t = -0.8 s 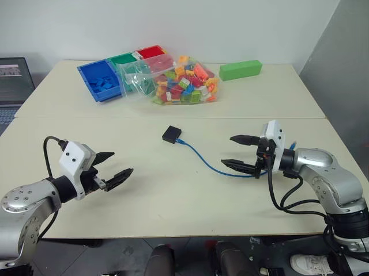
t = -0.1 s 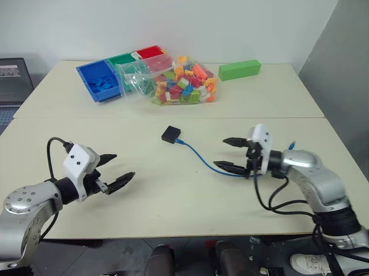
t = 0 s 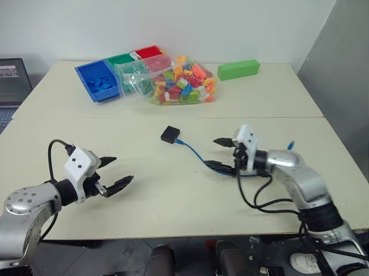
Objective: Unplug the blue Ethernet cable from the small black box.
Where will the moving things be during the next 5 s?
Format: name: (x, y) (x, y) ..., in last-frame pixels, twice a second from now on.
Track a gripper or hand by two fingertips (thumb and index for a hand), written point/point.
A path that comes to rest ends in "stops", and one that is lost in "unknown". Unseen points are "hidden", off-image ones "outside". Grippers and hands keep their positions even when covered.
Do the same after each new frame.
small black box: (171, 135) (171, 135) (168, 134) (162, 133) (150, 144) (146, 147) (148, 151) (152, 155) (155, 156) stops
left gripper: (117, 158)/(134, 176) (119, 154)/(134, 174) (118, 152)/(134, 168) (121, 147)/(136, 159) (142, 143)/(149, 152) (148, 145)/(152, 150) (151, 149)/(153, 152) (154, 152)/(155, 155) (157, 153)/(158, 156) stops
right gripper: (213, 141)/(203, 162) (180, 139)/(168, 156) (178, 138)/(171, 148) (174, 138)/(172, 142) (167, 144)/(168, 149) (165, 146)/(166, 151) (168, 149)/(170, 162) (173, 152)/(174, 170) (174, 155)/(170, 167) (171, 155)/(169, 166) (170, 157)/(168, 164)
human hand: outside (360, 152)/(363, 160) (353, 151)/(359, 160) (349, 151)/(357, 161) (357, 160)/(363, 170) outside outside outside outside outside (353, 155)/(361, 168)

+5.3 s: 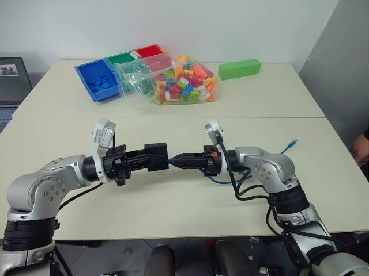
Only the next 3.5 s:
small black box: (157, 157) (156, 160) (150, 160) (142, 149) (114, 131) (108, 140) stops
blue Ethernet cable: (235, 177) (238, 178) (250, 174) (262, 163) stops
left gripper: (158, 155)/(159, 158) (158, 159)/(159, 161) (152, 159)/(153, 162) (143, 147)/(146, 150) (113, 128)/(117, 131) (104, 139)/(113, 142) (93, 146)/(117, 151) (88, 152)/(111, 164)
right gripper: (170, 159)/(169, 163) (178, 159)/(177, 163) (206, 143)/(205, 146) (218, 129)/(215, 134) (200, 127)/(193, 142) (187, 132)/(181, 149) (196, 136)/(190, 152) (231, 139)/(225, 154)
human hand: (352, 153)/(359, 165) (351, 152)/(358, 164) (351, 152)/(357, 162) (355, 152)/(361, 162) (355, 154)/(362, 161) (360, 159)/(366, 168) stops

